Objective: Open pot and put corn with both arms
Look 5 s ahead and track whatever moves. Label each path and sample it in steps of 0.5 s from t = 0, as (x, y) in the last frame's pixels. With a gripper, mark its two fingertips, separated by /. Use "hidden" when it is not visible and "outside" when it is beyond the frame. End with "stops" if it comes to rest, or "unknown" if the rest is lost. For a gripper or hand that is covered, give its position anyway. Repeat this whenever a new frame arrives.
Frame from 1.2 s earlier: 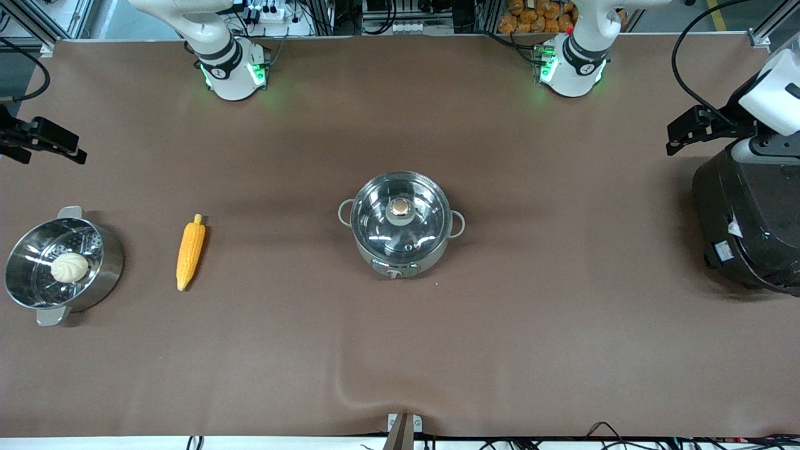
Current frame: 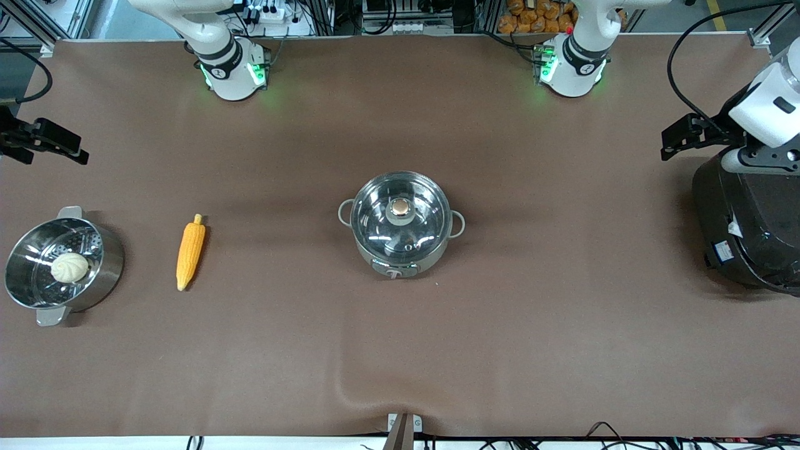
yellow corn cob: (190, 252) (190, 252) (190, 252) (190, 252) (190, 252) (190, 252) (190, 252) (190, 252) (188, 252) (177, 254) (160, 254)
robot's left gripper: (665, 157)/(718, 159) (664, 157)/(717, 160) (663, 156)/(716, 159) (662, 156)/(715, 159) (663, 160)/(715, 162) (655, 185)/(706, 187) (548, 219)/(594, 223) (441, 213)/(481, 215) (391, 204)/(430, 206) (378, 205)/(416, 208) (378, 205)/(409, 207)
robot's right gripper: (35, 160)/(86, 160) (63, 184)/(110, 184) (63, 182)/(110, 182) (56, 177)/(104, 177) (56, 177)/(104, 177) (106, 223)/(147, 224) (149, 243)/(184, 244) (169, 244)/(200, 244) (179, 248)/(195, 248) (166, 249)/(180, 245) (154, 250)/(169, 246)

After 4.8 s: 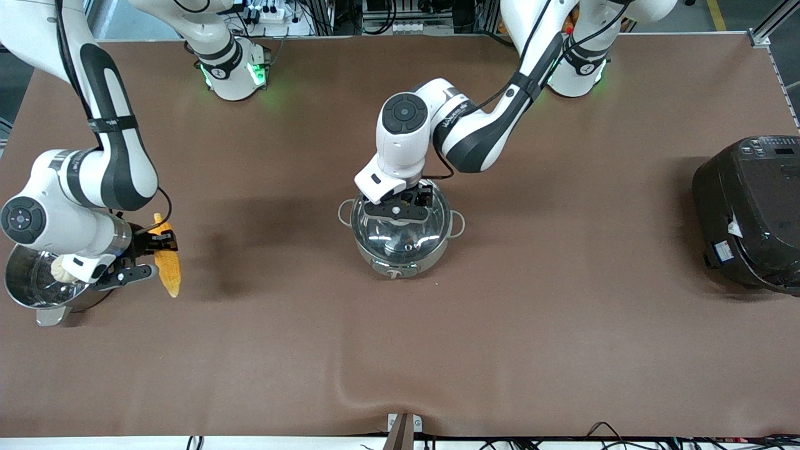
yellow corn cob: (166, 255) (154, 254) (173, 250) (252, 234) (335, 227) (403, 221) stops
glass pot lid with knob: (400, 215) (399, 216) (402, 213) (477, 249) (538, 265) (585, 278) (571, 279) (557, 280) stops
robot's left gripper: (378, 205)/(414, 209) (385, 208)/(405, 208) (388, 204)/(409, 203) (469, 237)/(490, 230) (579, 279)/(595, 268) (583, 278)/(598, 267) (555, 275)/(569, 266) (551, 280)/(568, 269) (562, 277)/(592, 261) (605, 229)/(646, 218) (656, 167)/(709, 165)
robot's right gripper: (159, 251)/(174, 247) (147, 249)/(162, 245) (167, 244)/(181, 241) (244, 226)/(259, 226) (354, 208)/(369, 209) (394, 212)/(411, 213) (372, 213)/(409, 217) (238, 234)/(281, 240) (89, 214)/(137, 213) (28, 163)/(81, 164) (28, 158)/(81, 159)

